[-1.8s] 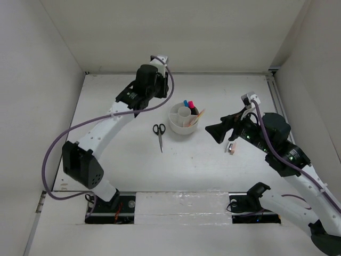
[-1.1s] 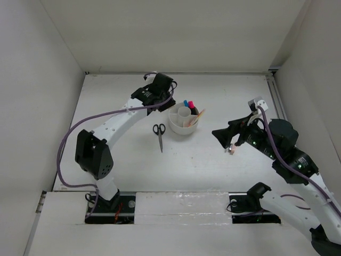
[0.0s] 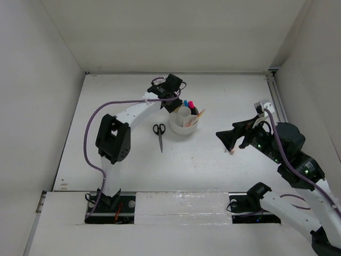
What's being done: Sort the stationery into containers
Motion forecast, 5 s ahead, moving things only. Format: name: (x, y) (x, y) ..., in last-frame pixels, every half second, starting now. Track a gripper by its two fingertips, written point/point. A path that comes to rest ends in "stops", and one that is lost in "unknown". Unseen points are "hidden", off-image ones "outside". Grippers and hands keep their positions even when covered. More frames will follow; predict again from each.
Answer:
robot's left gripper: (176, 108)/(178, 106) (176, 108)/(179, 106) (176, 109)/(179, 107) (176, 109)/(179, 107) (176, 109)/(180, 106) (176, 109)/(181, 105) (167, 92)/(184, 82) (141, 104)/(161, 96) (134, 118)/(154, 114) (136, 117)/(157, 114) (143, 119)/(162, 117)
robot's right gripper: (216, 132)/(232, 124) (216, 132)/(232, 124) (216, 132)/(232, 124) (216, 132)/(231, 124) (215, 132)/(230, 124) (214, 132)/(230, 124) (213, 128)/(230, 124) (224, 143)/(243, 148) (224, 146)/(241, 150) (226, 150)/(237, 153) (220, 144)/(226, 144)

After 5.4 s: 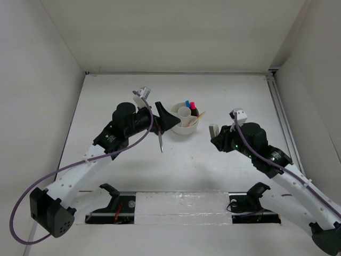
small pink and white stapler: (214, 131) (201, 130) (193, 132) (191, 129) (189, 126) (183, 123) hidden hidden hidden (177, 122) (177, 123)
robot's left gripper: (166, 120)/(180, 120) (183, 118)/(194, 123) (187, 122)/(197, 125) (190, 122)/(193, 122) (189, 119)/(192, 120) (171, 106)/(176, 105) (165, 107)/(169, 105) (168, 108)/(172, 105) (170, 111)/(174, 109) (169, 113)/(177, 108) (161, 107)/(177, 96)
robot's right gripper: (212, 139)/(217, 138) (199, 138)/(203, 136) (190, 138)/(194, 135) (188, 136)/(192, 133) (188, 133)/(198, 129) (206, 128)/(219, 125) (219, 133)/(232, 130) (221, 134)/(234, 132) (224, 134)/(236, 132) (224, 134)/(237, 132) (219, 135)/(237, 131)

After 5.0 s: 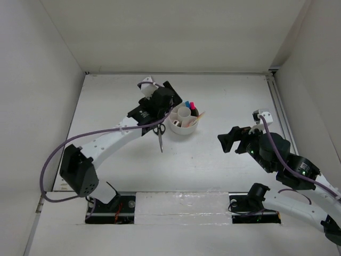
black-handled scissors: (160, 135) (160, 135) (160, 135) (160, 135) (156, 134) (148, 131) (151, 115) (161, 124) (167, 120) (180, 101) (180, 94)
robot's left gripper: (159, 106)/(176, 95) (131, 117)/(148, 108) (142, 130)/(157, 126) (143, 132)/(156, 128) (150, 128)/(150, 127) (134, 127)/(135, 126) (139, 104)/(140, 104) (152, 109)/(152, 109) (153, 109)/(154, 110) (124, 105)/(145, 105) (128, 107)/(148, 108)
robot's right gripper: (219, 134)/(237, 131) (215, 137)/(233, 132) (212, 140)/(229, 133) (212, 141)/(228, 133) (211, 141)/(228, 133) (208, 141)/(224, 133) (183, 141)/(194, 125) (155, 120)/(168, 108) (155, 113)/(155, 112) (171, 98)/(172, 96) (173, 87)/(174, 85)

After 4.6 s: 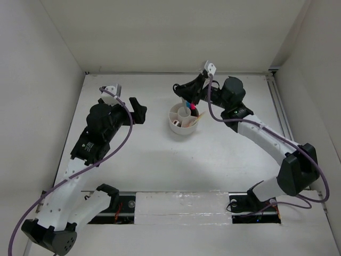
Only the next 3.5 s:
black-handled scissors: (183, 97) (181, 95) (184, 101) (184, 108) stops
robot's left gripper: (125, 106)/(145, 107) (129, 107)/(149, 109) (132, 107)/(151, 110) (134, 108)/(153, 111) (130, 107)/(149, 109) (111, 112)/(132, 105) (85, 126)/(105, 114) (94, 126)/(114, 116)
robot's right gripper: (174, 91)/(175, 89) (175, 88)/(176, 87) (178, 98)/(179, 96) (180, 103)/(181, 102) (179, 111)/(186, 102) (198, 79)/(218, 75) (257, 124)/(278, 126) (272, 136)/(290, 137)

